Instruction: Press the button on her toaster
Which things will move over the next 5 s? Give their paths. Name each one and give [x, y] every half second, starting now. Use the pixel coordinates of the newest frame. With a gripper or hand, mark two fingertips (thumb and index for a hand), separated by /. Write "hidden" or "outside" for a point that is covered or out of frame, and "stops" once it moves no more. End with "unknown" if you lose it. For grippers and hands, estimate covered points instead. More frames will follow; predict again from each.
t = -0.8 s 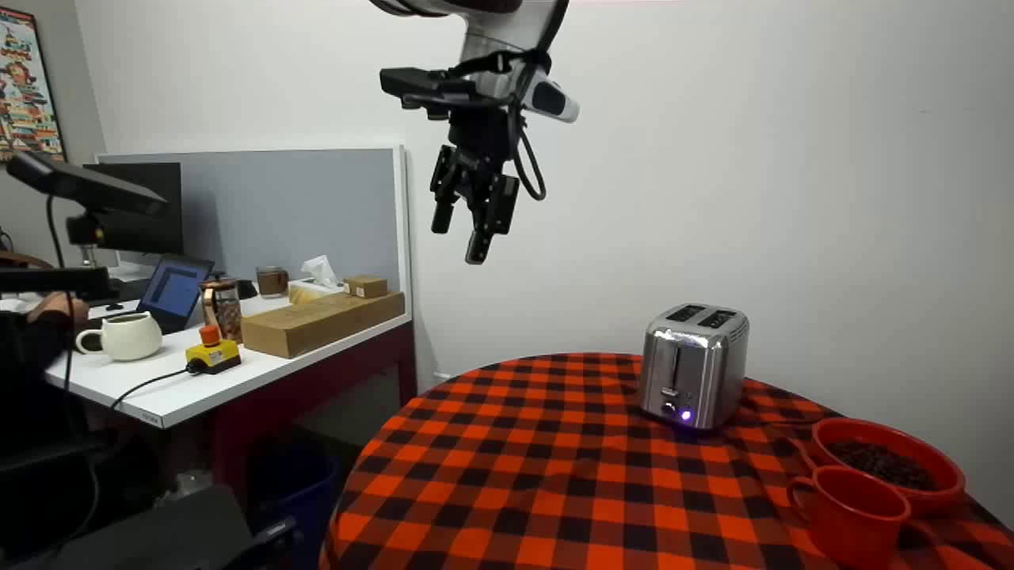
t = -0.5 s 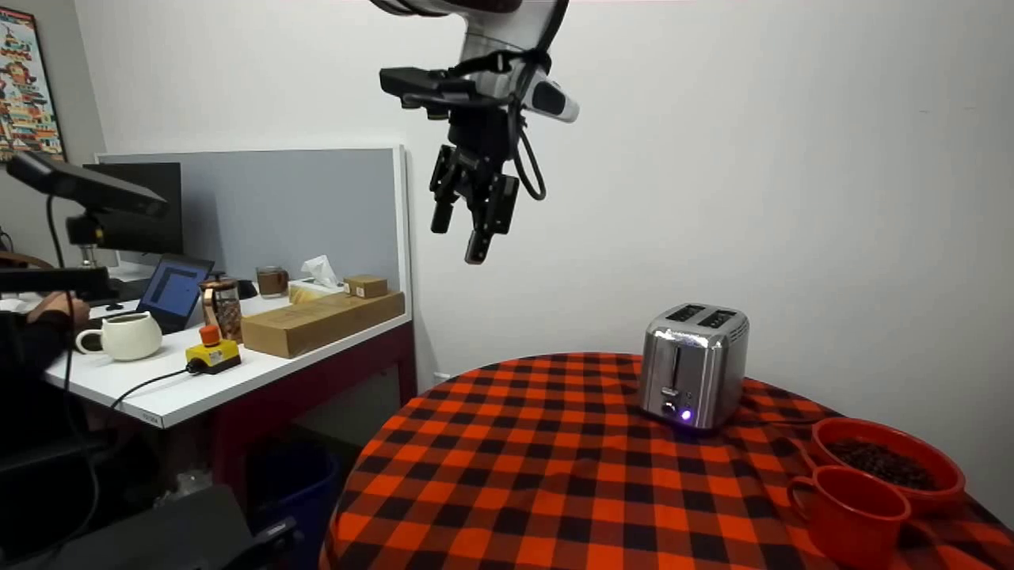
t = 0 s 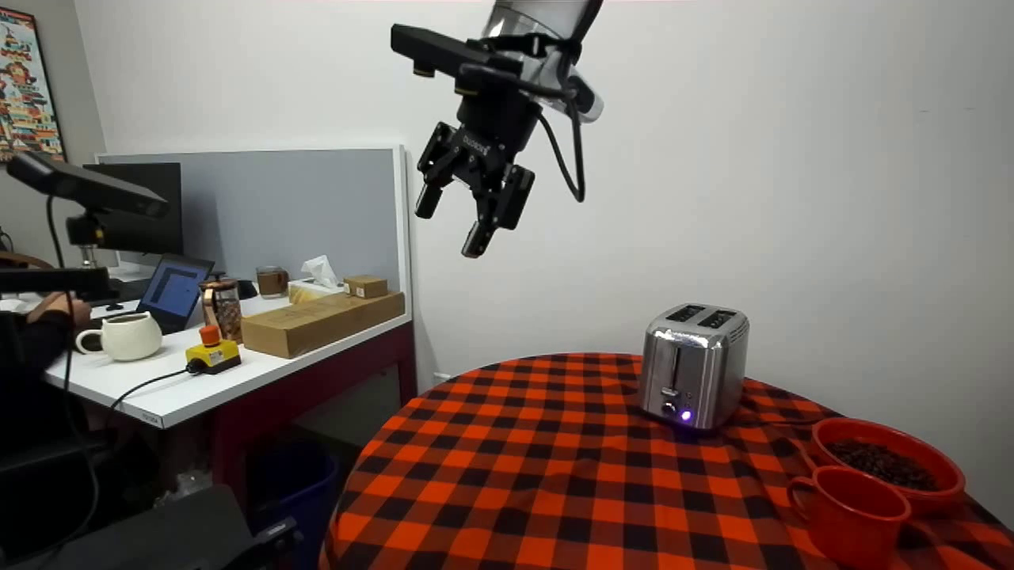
human hand: [73, 314]/[86, 307] [71, 312]/[84, 305] [70, 310]/[83, 304] [71, 311]/[83, 305] [75, 312]/[88, 306] [90, 313]/[105, 308] [102, 314]/[125, 305] [86, 329]/[103, 321] stops
gripper: [470, 257]/[426, 222] [551, 295]/[482, 252] [694, 392]/[588, 367] [761, 379]/[666, 387] [776, 352]/[694, 368] [771, 423]/[689, 421] [761, 436]/[687, 431] [752, 442]/[683, 432] [754, 446]/[685, 435] [746, 461]/[677, 449] [762, 463]/[692, 453]

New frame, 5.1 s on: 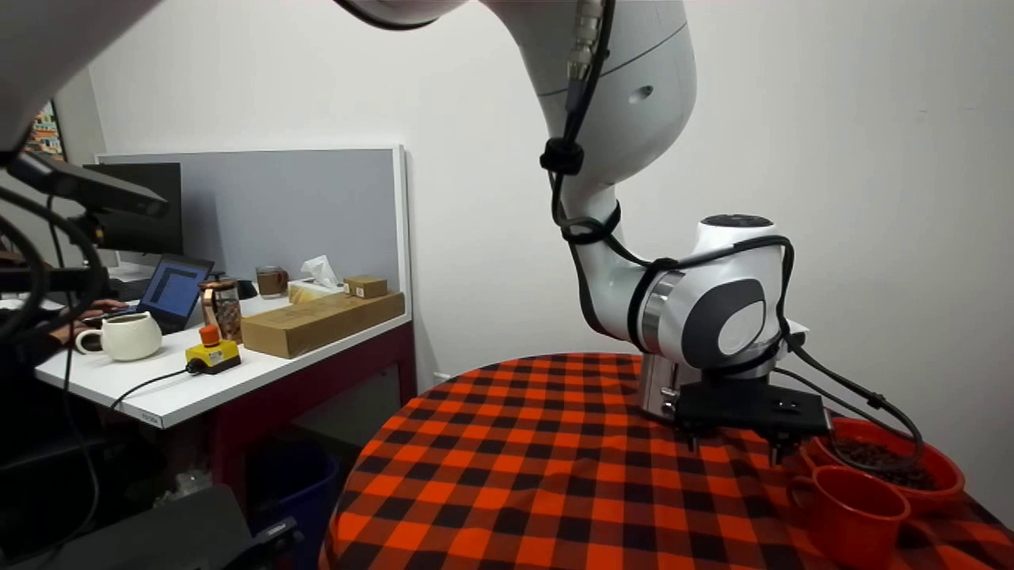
gripper: [766, 463]/[697, 453] [772, 450]/[706, 443] [760, 440]/[698, 432] [758, 440]/[699, 432] [756, 432]/[698, 424] [751, 437]/[695, 427] [748, 441]/[692, 429] [743, 439]/[688, 426] [749, 428]/[694, 421] [742, 416]/[689, 410] [721, 413]/[670, 402]

